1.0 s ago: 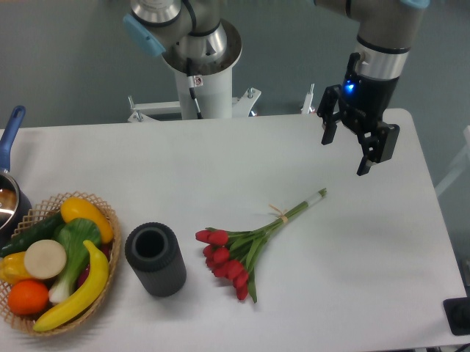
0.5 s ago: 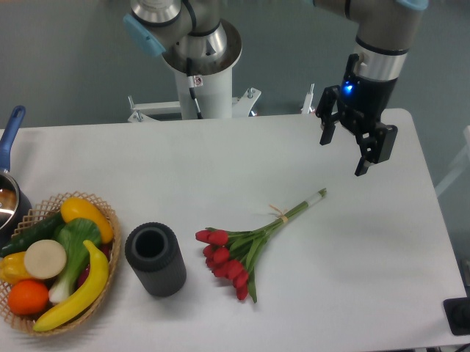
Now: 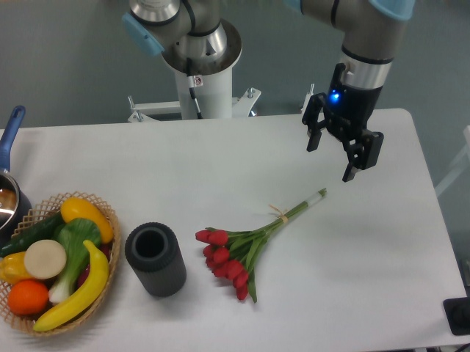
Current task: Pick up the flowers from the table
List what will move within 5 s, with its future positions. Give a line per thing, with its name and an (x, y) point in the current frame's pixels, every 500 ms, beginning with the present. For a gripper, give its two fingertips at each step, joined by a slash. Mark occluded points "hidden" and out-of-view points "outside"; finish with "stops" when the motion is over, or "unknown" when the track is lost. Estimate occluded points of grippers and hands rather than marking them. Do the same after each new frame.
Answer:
gripper: (345, 178)/(312, 151) (328, 194)/(290, 169) (310, 214)/(275, 189) (289, 234)/(258, 207) (283, 240)/(252, 214) (283, 241)/(255, 214) (274, 244)/(248, 216) (271, 247)/(245, 220) (267, 251)/(241, 224) (265, 250)/(243, 228) (258, 247)/(244, 233)

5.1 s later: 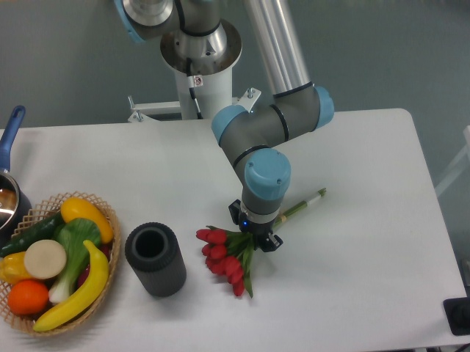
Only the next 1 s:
gripper: (257, 246)/(245, 234) (258, 246)/(247, 236) (270, 245)/(258, 236)

